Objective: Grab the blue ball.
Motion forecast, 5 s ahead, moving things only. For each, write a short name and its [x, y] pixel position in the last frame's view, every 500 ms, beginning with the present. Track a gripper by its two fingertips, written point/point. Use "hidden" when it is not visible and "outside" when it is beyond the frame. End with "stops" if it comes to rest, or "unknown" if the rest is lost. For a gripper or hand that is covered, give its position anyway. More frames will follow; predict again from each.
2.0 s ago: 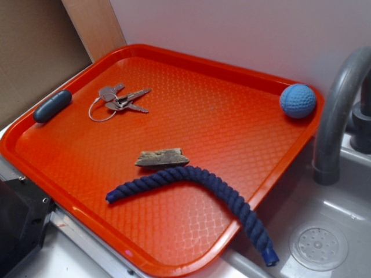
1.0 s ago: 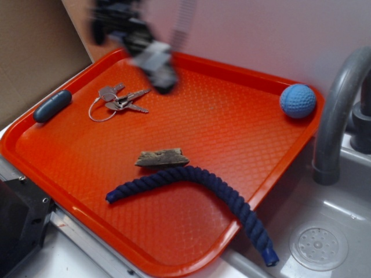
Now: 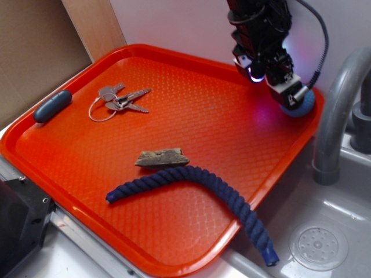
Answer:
blue dimpled ball: [297, 101] [293, 112] [270, 125] [236, 150] [243, 172] [245, 171] [246, 171] [249, 172] [239, 164] [250, 147] [272, 136]
robot's right gripper: [275, 88]/[302, 111] [299, 111]/[324, 132] [298, 119]/[315, 135] [227, 87]/[236, 96] [172, 71]/[189, 87] [175, 95]/[186, 112] [212, 147]/[222, 175] [238, 166]/[249, 192] [228, 168]/[239, 183] [157, 80]/[163, 82] [131, 47]/[137, 47]

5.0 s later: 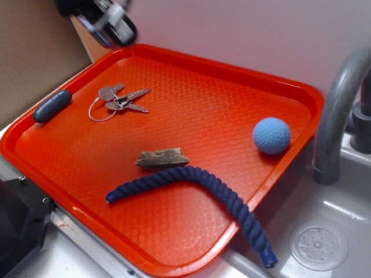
blue dimpled ball: [272, 136] [287, 120] [297, 98] [297, 97] [293, 94] stops
robot's right gripper: [131, 47]/[137, 47] [206, 90]/[223, 110] [272, 110]/[286, 142] [294, 115]/[313, 147] [274, 103]/[298, 129] [265, 92]/[291, 109] [265, 79]/[293, 94] [275, 82]/[304, 99] [280, 94]/[307, 109] [285, 97]/[302, 106] [288, 97]/[300, 104]

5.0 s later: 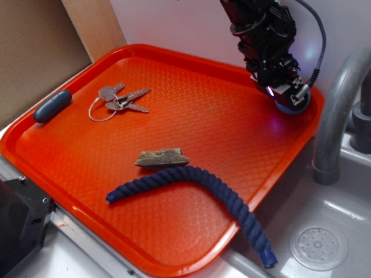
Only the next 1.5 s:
blue dimpled ball: [293, 97] [291, 97] [201, 49] [111, 0]
robot's right gripper: [288, 97]/[300, 104] [288, 98]/[299, 104] [228, 45]/[240, 51] outside

